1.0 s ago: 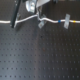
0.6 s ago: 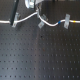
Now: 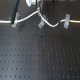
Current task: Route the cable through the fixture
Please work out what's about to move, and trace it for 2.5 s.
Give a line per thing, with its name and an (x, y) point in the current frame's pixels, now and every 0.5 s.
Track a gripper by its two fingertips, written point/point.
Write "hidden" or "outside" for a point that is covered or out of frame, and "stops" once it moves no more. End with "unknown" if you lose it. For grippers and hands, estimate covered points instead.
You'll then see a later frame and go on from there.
white cable: (41, 16) (42, 13) (42, 12) (42, 13) (42, 14) (42, 14)
robot gripper: (39, 16)/(40, 14) (40, 13)/(41, 12) (40, 12)/(41, 11) (40, 14)/(41, 12) (40, 15)/(41, 13) (40, 15)/(41, 14)

